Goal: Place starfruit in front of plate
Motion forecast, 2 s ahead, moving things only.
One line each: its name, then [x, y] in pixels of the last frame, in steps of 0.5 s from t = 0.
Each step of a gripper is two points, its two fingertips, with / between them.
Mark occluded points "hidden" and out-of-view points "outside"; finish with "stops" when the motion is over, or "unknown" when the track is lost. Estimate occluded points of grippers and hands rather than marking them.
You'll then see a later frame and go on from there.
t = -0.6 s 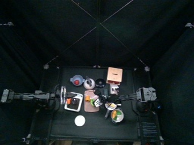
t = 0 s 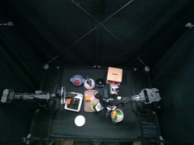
green starfruit: [94, 107] [95, 120] [97, 116] [97, 114] [97, 117]
robot's right gripper: [93, 108]/[96, 105] [95, 121]/[98, 118] [94, 120]/[98, 116] [95, 119]/[99, 116] [95, 119]/[100, 116]

